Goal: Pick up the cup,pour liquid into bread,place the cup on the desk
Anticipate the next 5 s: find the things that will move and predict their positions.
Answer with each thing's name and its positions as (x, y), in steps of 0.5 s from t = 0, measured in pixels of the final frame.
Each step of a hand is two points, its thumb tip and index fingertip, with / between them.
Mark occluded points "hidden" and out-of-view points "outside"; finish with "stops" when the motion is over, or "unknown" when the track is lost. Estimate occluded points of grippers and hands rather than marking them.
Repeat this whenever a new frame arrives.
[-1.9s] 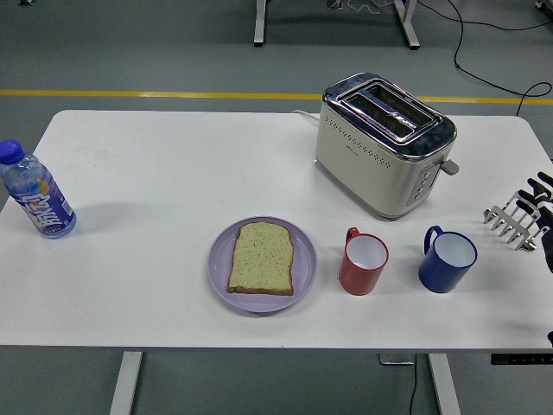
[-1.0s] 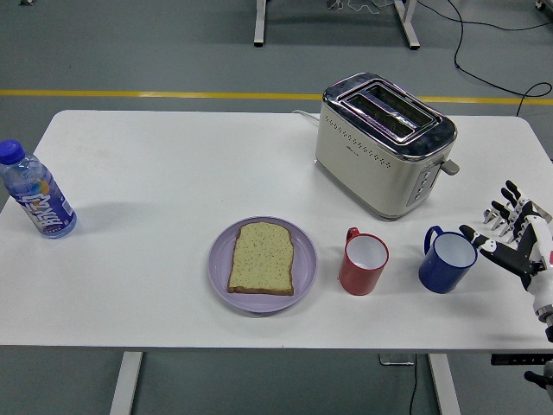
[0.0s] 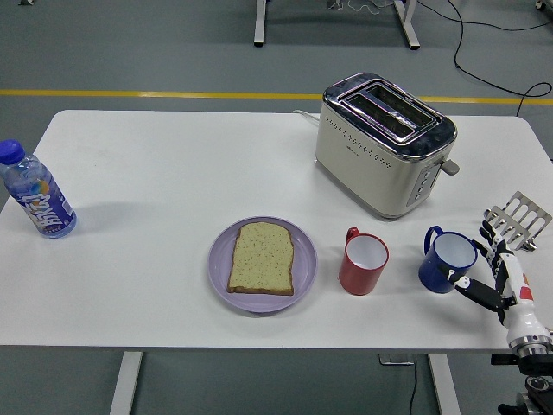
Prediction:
five-fingered robot hand: (440, 266)/(481, 229) (430, 263)/(473, 221) (424, 260)/(468, 215) (422, 259)/(468, 214) (422, 260)/(465, 217) (422, 260)/(458, 221) (422, 260)/(451, 226) (421, 257)/(448, 226) (424, 253)/(447, 227) (426, 251)/(449, 228) (431, 248)/(454, 227)

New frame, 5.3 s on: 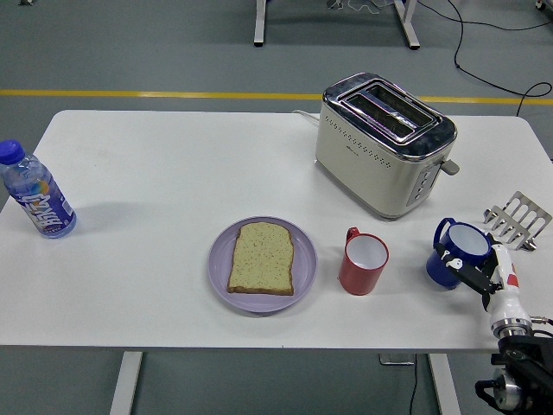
blue mug: (458, 253) (467, 237) (457, 218) (449, 206) (434, 194) (387, 181) (351, 172) (327, 169) (312, 162) (287, 159) (275, 159)
five-fingered robot hand: (435, 245)/(459, 225) (445, 229)/(471, 207) (435, 211)/(464, 189) (426, 199)/(456, 176) (409, 188)/(441, 161) (359, 178)/(391, 145) (323, 172)/(352, 135) (300, 173)/(327, 133) (284, 178)/(305, 132) (261, 183)/(274, 132) (254, 184)/(255, 131)

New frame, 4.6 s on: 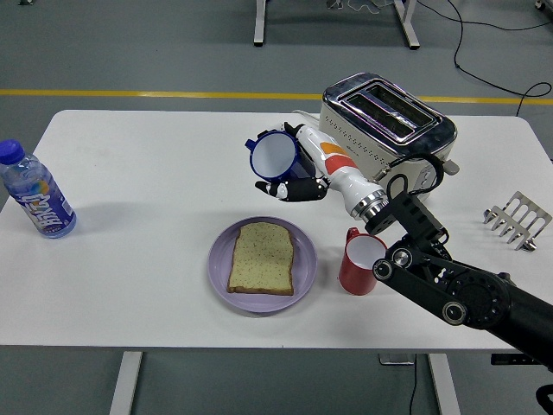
blue mug: (281, 159) (274, 159) (276, 160) (276, 161) (282, 163) (279, 169) (280, 168) (288, 155) (307, 129) (345, 131) (391, 136)
five-fingered robot hand: (256, 184)/(267, 131) (253, 184)/(252, 131) (261, 188)/(249, 137) (271, 189)/(247, 142) (282, 190)/(253, 148) (280, 196)/(250, 154) (281, 195)/(251, 153) (281, 182)/(259, 137) (285, 157)/(281, 103) (317, 145)/(328, 96) (363, 137)/(391, 98)

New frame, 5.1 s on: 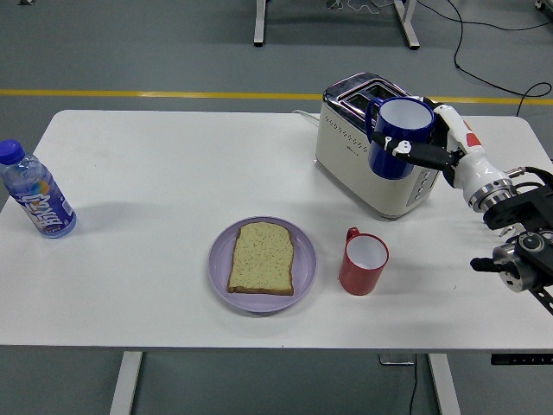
blue mug: (400, 137) (450, 144) (490, 164) (493, 194) (476, 216) (460, 233) (452, 242) (448, 247) (447, 250) (445, 254) (442, 257)
five-fingered robot hand: (372, 135)/(404, 99) (423, 137)/(461, 108) (464, 156)/(503, 131) (463, 192)/(500, 163) (448, 215)/(477, 184) (433, 232)/(457, 199) (424, 240)/(447, 209) (422, 244)/(443, 214) (421, 247)/(442, 218) (419, 250)/(439, 222) (416, 253)/(435, 225)

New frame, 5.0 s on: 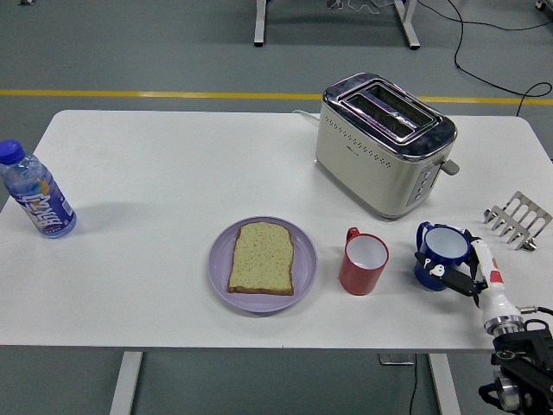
five-fingered robot hand: (416, 253)/(435, 225) (412, 257)/(433, 227) (413, 258)/(434, 228) (413, 259)/(434, 230) (410, 260)/(431, 231) (409, 261)/(430, 232) (413, 261)/(434, 230) (418, 261)/(440, 231) (420, 262)/(443, 231) (419, 264)/(444, 228) (424, 274)/(448, 224)

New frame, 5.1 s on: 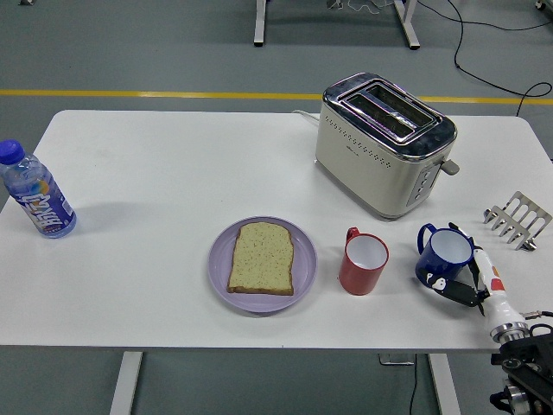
five-fingered robot hand: (427, 278)/(449, 224) (427, 269)/(459, 218) (433, 259)/(466, 209) (447, 230)/(484, 185) (468, 191)/(493, 167) (499, 182)/(499, 172) (528, 214)/(508, 192) (522, 221)/(505, 201) (518, 227)/(504, 210) (517, 231)/(503, 217) (513, 236)/(499, 223)

